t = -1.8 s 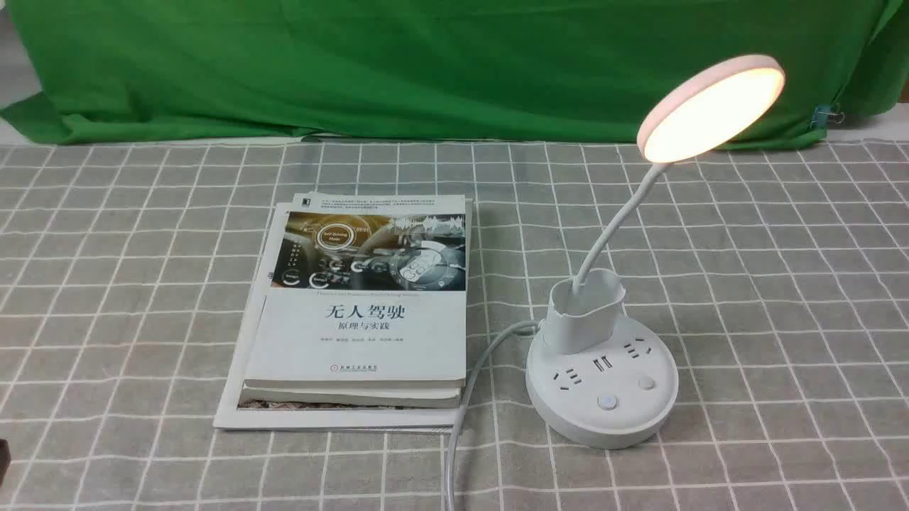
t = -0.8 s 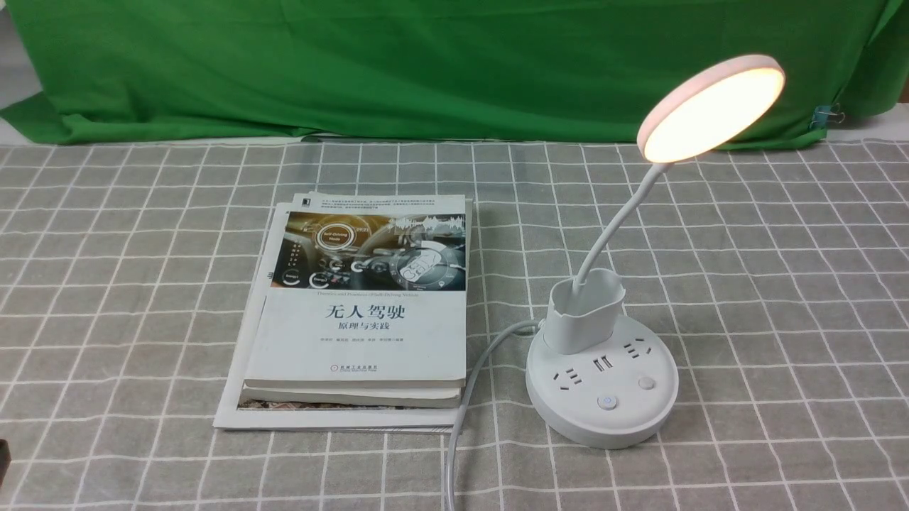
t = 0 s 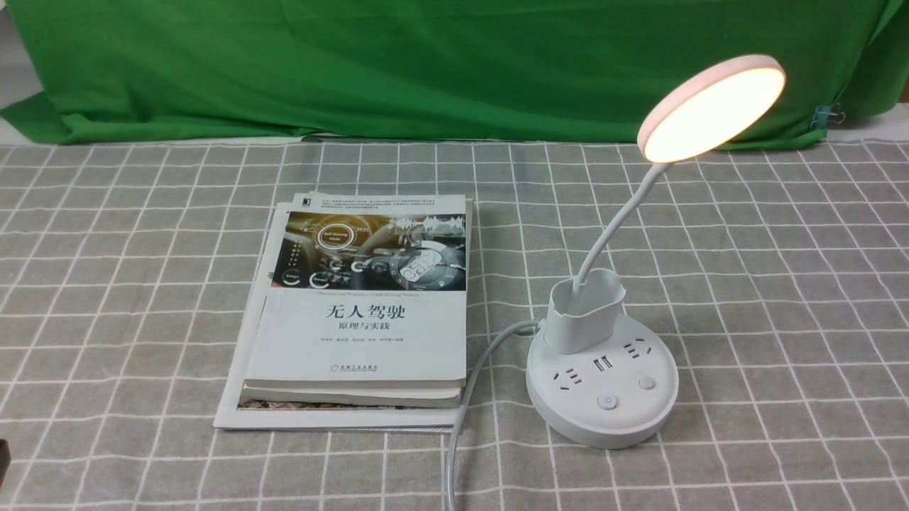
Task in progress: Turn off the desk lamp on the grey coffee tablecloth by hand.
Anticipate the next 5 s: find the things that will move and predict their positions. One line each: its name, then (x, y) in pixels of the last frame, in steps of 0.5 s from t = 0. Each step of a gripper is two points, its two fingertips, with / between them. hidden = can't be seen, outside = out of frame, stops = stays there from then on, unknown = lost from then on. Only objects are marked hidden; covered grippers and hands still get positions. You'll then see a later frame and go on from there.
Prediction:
robot's right gripper: outside outside (819, 383)/(827, 383) (731, 369)/(737, 368) (664, 365)/(670, 364) (639, 372)/(645, 371) (640, 374)/(645, 372) (635, 368)/(640, 366) (643, 364)/(649, 362) (642, 380)/(647, 378) (645, 367)/(651, 365)

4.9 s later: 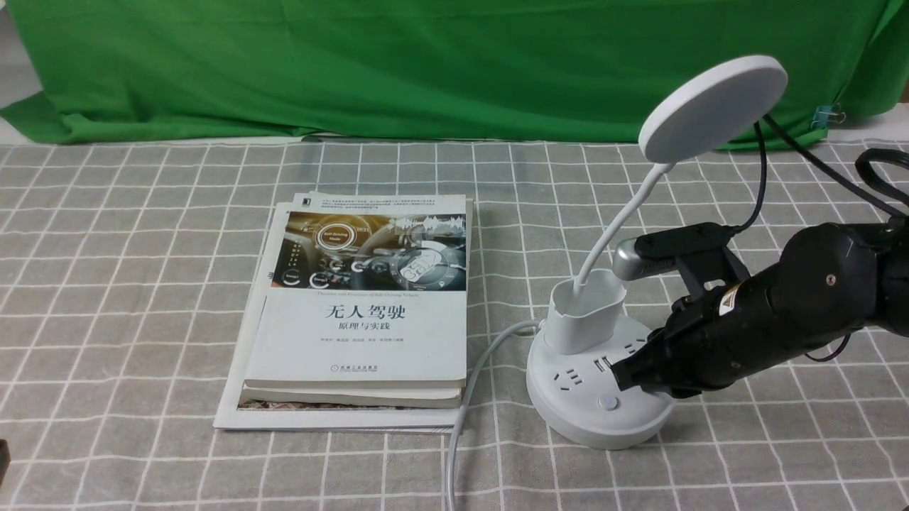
robot's right gripper: (643, 377)/(649, 375) (646, 357)/(652, 355) (641, 370)/(647, 367) (683, 329)/(690, 326) (882, 243)/(887, 242) outside outside outside outside outside outside

